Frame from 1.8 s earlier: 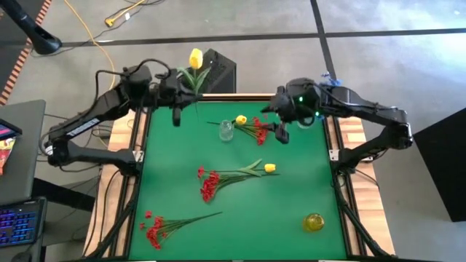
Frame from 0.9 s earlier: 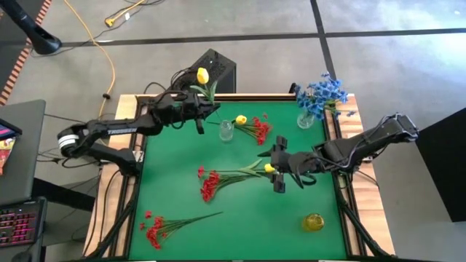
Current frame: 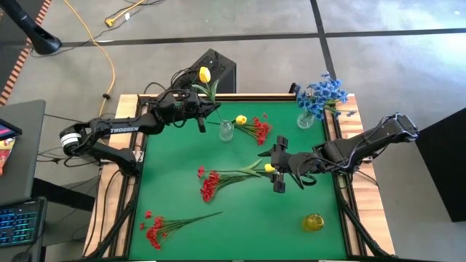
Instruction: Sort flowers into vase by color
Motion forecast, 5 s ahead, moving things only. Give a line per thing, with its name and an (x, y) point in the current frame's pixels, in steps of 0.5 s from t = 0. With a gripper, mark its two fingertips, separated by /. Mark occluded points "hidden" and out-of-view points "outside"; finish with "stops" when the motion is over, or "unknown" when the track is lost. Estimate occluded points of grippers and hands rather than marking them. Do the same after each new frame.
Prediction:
yellow tulip: (209, 90) (215, 92) (218, 99) (219, 109) (217, 109) stops
robot's left gripper: (221, 105)/(221, 105) (225, 106)/(225, 106) (226, 112)/(226, 112) (225, 112)/(226, 114) (220, 115)/(222, 122) (204, 114)/(206, 122) (194, 131)/(194, 138) (192, 161)/(192, 170) (217, 161)/(218, 170) (241, 162)/(241, 168) (240, 165)/(240, 171)
robot's right gripper: (257, 172)/(259, 156) (257, 175)/(259, 158) (257, 175)/(259, 158) (257, 174)/(259, 157) (259, 173)/(260, 157) (260, 173)/(262, 157) (259, 178)/(260, 162) (256, 185)/(257, 170) (257, 179)/(259, 165) (256, 180)/(259, 166) (258, 187)/(260, 172)

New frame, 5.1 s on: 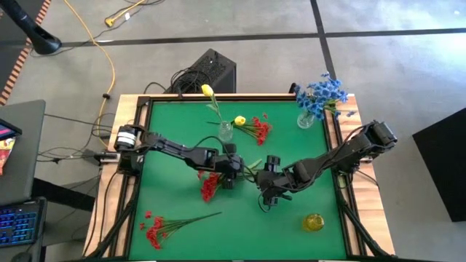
yellow tulip: (249, 169) (249, 169) (249, 169) (249, 169) (250, 165) (235, 146) (206, 117) (191, 97) (204, 94) (216, 91) (225, 89)
robot's left gripper: (240, 165)/(240, 171) (238, 165)/(238, 171) (237, 166)/(236, 172) (235, 168)/(235, 173) (235, 169)/(235, 169) (231, 155)/(231, 155) (218, 143)/(218, 143) (198, 115)/(198, 115) (223, 104)/(223, 104) (225, 100)/(225, 100) (226, 100)/(226, 100)

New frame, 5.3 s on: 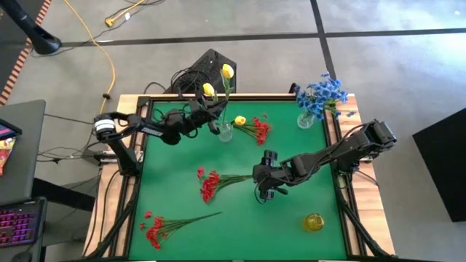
yellow tulip: (216, 107) (217, 106) (216, 106) (216, 106) (215, 106) (216, 106) (221, 107) (226, 108) (230, 108) stops
yellow tulip: (226, 90) (233, 96) (234, 103) (232, 106) (229, 108) (228, 111) (229, 115) (231, 119) (232, 123) stops
yellow tulip: (234, 125) (234, 124) (235, 124) (233, 126) (230, 128) (227, 129) (224, 130) (220, 130) stops
robot's left gripper: (227, 102)/(227, 102) (232, 106)/(232, 106) (233, 111)/(233, 111) (227, 114)/(227, 114) (224, 118)/(224, 118) (225, 119)/(225, 120) (224, 124)/(223, 128) (218, 127)/(217, 132) (203, 132)/(203, 138) (201, 143)/(201, 148) (203, 153)/(202, 158)

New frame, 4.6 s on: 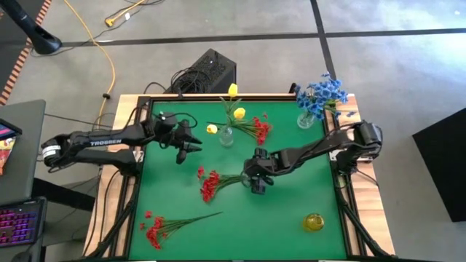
red flower bunch: (226, 182) (226, 182) (229, 180) (237, 179) (258, 199) (290, 201) (319, 188) (319, 194) (314, 197) stops
robot's left gripper: (202, 144)/(202, 149) (203, 155)/(202, 160) (203, 155)/(202, 161) (200, 150)/(199, 156) (213, 167)/(210, 173) (237, 194)/(234, 202) (244, 198)/(241, 205) stops
robot's right gripper: (248, 180)/(250, 167) (249, 185)/(250, 173) (255, 181)/(255, 181) (265, 180)/(265, 180) (275, 195)/(275, 195) (306, 208)/(305, 208) (315, 201)/(315, 201) (315, 205)/(315, 205) (314, 209)/(314, 208) (313, 211)/(313, 211) (314, 208)/(314, 207)

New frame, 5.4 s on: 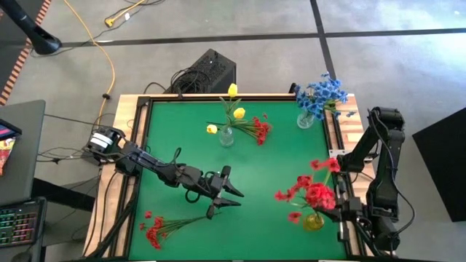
red flower bunch: (312, 195) (304, 203) (304, 203) (304, 203) (304, 203) (303, 205) (301, 207) (301, 207) (304, 210) (296, 220) (291, 225)
robot's left gripper: (244, 198)/(241, 205) (243, 198)/(241, 205) (243, 198)/(241, 205) (243, 200)/(240, 207) (256, 216)/(254, 224) (292, 209)/(291, 217) (296, 207)/(294, 216) (297, 205)/(295, 214) stops
robot's right gripper: (314, 207)/(314, 206) (312, 211)/(312, 211) (312, 211)/(312, 211) (313, 211)/(312, 211) (313, 212)/(312, 210) (312, 213)/(312, 211) (312, 214)/(312, 213) (312, 215)/(312, 213) (314, 216)/(313, 212) (315, 219)/(312, 209) (321, 220)/(317, 210)

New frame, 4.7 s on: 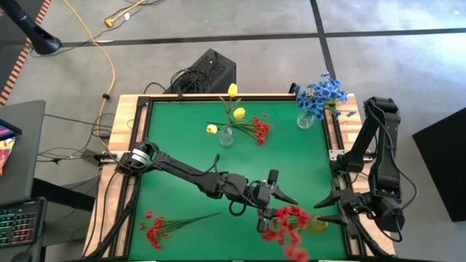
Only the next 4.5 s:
red flower bunch: (291, 226) (291, 225) (291, 220) (292, 210) (290, 207) (290, 206) (293, 204) (297, 203) (293, 202) (291, 198)
robot's left gripper: (297, 206)/(295, 215) (299, 200)/(297, 209) (302, 191)/(301, 200) (288, 169)/(287, 178) (249, 160)/(250, 168) (267, 203)/(267, 209) (286, 198)/(285, 199) (300, 196)/(300, 196) (286, 179)/(286, 179) (269, 155)/(269, 155)
robot's right gripper: (317, 218)/(314, 207) (323, 222)/(318, 212) (322, 220)/(318, 210) (324, 223)/(319, 212) (318, 218)/(315, 209) (323, 220)/(320, 212) (330, 218)/(326, 211) (326, 211)/(322, 205) (320, 218)/(317, 209) (316, 218)/(313, 205)

